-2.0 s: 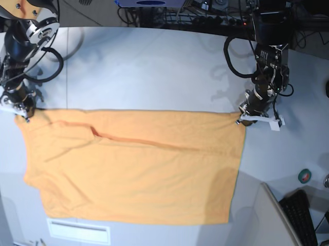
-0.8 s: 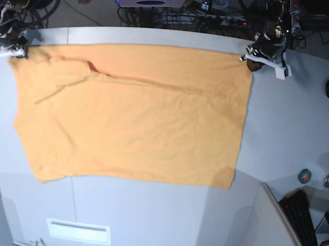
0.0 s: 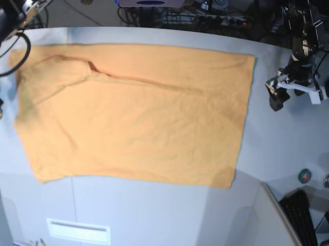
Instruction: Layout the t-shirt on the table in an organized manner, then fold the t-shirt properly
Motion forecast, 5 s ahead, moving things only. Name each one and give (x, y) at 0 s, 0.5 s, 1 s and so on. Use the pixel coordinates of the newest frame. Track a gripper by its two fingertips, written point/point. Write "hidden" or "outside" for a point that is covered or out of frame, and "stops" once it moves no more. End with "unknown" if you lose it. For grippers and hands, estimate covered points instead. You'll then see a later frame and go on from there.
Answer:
robot's right gripper: outside (10, 144)/(1, 134) (16, 137)/(7, 127) (12, 135)/(11, 134) (21, 136)/(21, 136) (30, 119)/(29, 119) (41, 114)/(29, 109) (26, 154)/(17, 146) (26, 149)/(19, 139) (35, 154)/(28, 144) (31, 149)/(31, 149)

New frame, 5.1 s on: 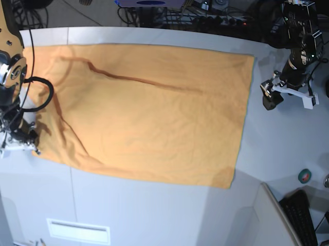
orange t-shirt: (137, 111) (137, 111) (138, 111) (139, 111) (140, 110) (142, 110) stops
robot's left gripper: (288, 95)/(268, 108) (285, 124)/(261, 133) (265, 141)/(241, 149) (250, 147)/(227, 156) (236, 152)/(235, 152) (230, 140)/(229, 140) (230, 133)/(229, 134) stops
robot's right gripper: (31, 149)/(31, 149) (31, 149)/(31, 149) (25, 158)/(24, 157) (31, 155)/(31, 155) (30, 154)/(30, 153) (30, 153)/(29, 153) (30, 166)/(25, 160) (35, 156)/(29, 147) (41, 154)/(34, 145) (41, 153)/(38, 148) (46, 154)/(42, 148)

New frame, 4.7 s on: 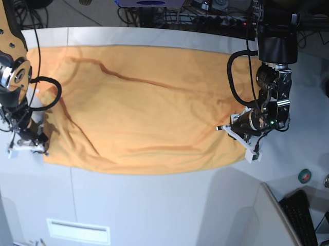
robot's left gripper: (230, 134)/(229, 134) (234, 134)/(233, 134) (233, 133)/(232, 133) (233, 132)/(232, 132) (234, 134)/(233, 134) (235, 125)/(234, 125) (250, 102)/(234, 103) (270, 123)/(249, 132) (257, 134)/(237, 143) (247, 134)/(246, 135) (241, 168)/(240, 168)
robot's right gripper: (41, 153)/(38, 149) (44, 153)/(42, 150) (39, 158)/(39, 157) (36, 165)/(36, 165) (32, 170)/(32, 170) (33, 168)/(33, 168) (32, 168)/(32, 168) (33, 168)/(33, 167) (32, 168)/(32, 167) (32, 168)/(32, 168) (29, 175)/(29, 175)

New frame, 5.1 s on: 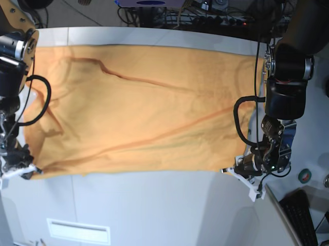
orange t-shirt: (139, 110) (137, 112) (138, 115) (139, 113) (138, 107) (138, 102) (138, 97) (138, 92) stops
robot's left gripper: (236, 171)/(236, 172) (235, 174)/(235, 174) (235, 196)/(234, 196) (236, 183)/(235, 183) (252, 154)/(251, 154) (258, 139)/(258, 139) (257, 127)/(256, 127) (251, 112)/(251, 112) (249, 104)/(248, 103) (265, 117)/(241, 113) (267, 114)/(244, 112)
robot's right gripper: (26, 181)/(26, 181) (27, 189)/(26, 189) (29, 175)/(29, 175) (28, 171)/(28, 171) (24, 155)/(24, 155) (13, 131)/(13, 131) (17, 113)/(17, 113) (21, 98)/(21, 97) (29, 94)/(25, 92) (9, 111)/(9, 111) (35, 91)/(35, 90)

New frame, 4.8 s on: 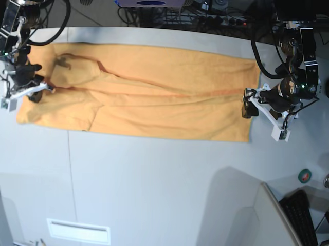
orange t-shirt: (138, 92) (138, 92) (138, 92) (138, 92) (138, 92) (142, 91) (159, 92) (131, 91) (123, 90) (121, 90) (119, 90)
robot's left gripper: (267, 117)/(244, 115) (267, 113)/(244, 111) (277, 114)/(257, 117) (258, 100)/(241, 104) (255, 105)/(242, 110) (238, 102)/(237, 102) (259, 109)/(258, 109) (190, 99)/(188, 98) (154, 106)/(152, 105) (149, 106)/(147, 105) (136, 102)/(135, 100)
robot's right gripper: (35, 104)/(35, 104) (32, 102)/(32, 102) (24, 110)/(23, 110) (23, 112)/(23, 112) (23, 112)/(23, 112) (23, 112)/(23, 112) (23, 112)/(23, 112) (23, 113)/(23, 113) stops

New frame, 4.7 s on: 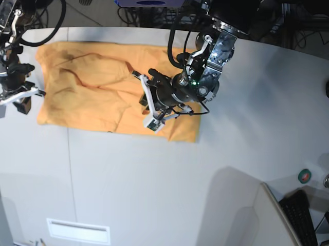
robot's left gripper: (144, 103)/(142, 101) (136, 102)/(135, 100) (140, 104)/(131, 98) (110, 99)/(94, 82) (135, 117)/(122, 105) (144, 111)/(141, 110) (252, 105)/(252, 105) (232, 97)/(232, 97) (215, 100)/(215, 100) (196, 100)/(195, 100) (191, 108)/(191, 108)
robot's right gripper: (23, 115)/(23, 115) (23, 115)/(23, 115) (23, 115)/(23, 115) (23, 115)/(23, 115) (22, 116)/(22, 116) (21, 120)/(21, 120) (37, 104)/(27, 94) (36, 88)/(31, 77) (58, 88)/(49, 84) (59, 91)/(50, 87) (58, 92)/(57, 91)

